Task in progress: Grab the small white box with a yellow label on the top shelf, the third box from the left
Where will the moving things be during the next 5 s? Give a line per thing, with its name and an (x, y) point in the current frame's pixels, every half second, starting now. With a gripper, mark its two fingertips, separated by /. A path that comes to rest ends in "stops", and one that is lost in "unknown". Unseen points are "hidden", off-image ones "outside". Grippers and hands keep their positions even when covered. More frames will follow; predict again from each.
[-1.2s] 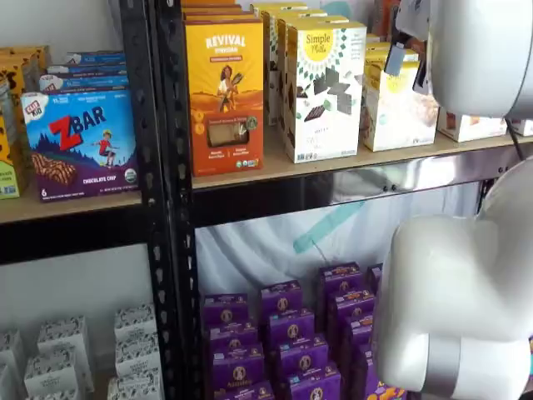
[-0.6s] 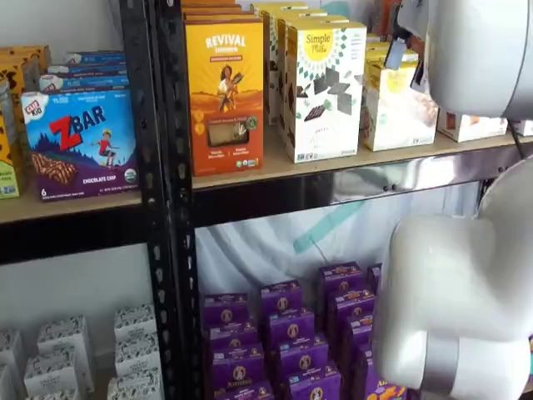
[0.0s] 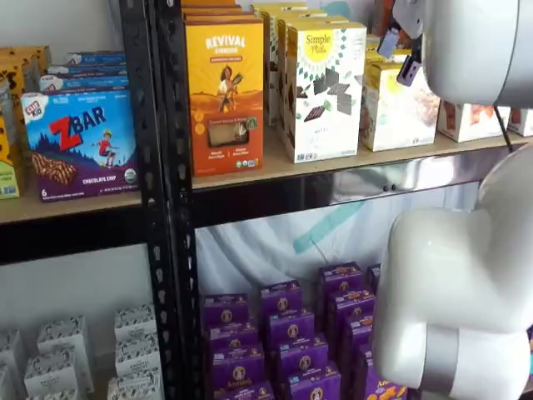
small white box with yellow label: (401, 106) (401, 106) (401, 106) (401, 106) (401, 106) (401, 106) (402, 106) (403, 107) (404, 107) (408, 107) (419, 112)
robot gripper: (384, 55)/(404, 83) (382, 61)/(402, 88) (384, 65)/(405, 92) (387, 69)/(409, 96) (391, 73)/(413, 99) (392, 80)/(410, 104) (393, 87)/(406, 105) (394, 89)/(404, 105) (394, 89)/(403, 104) (397, 88)/(407, 103) (408, 92)/(417, 107)

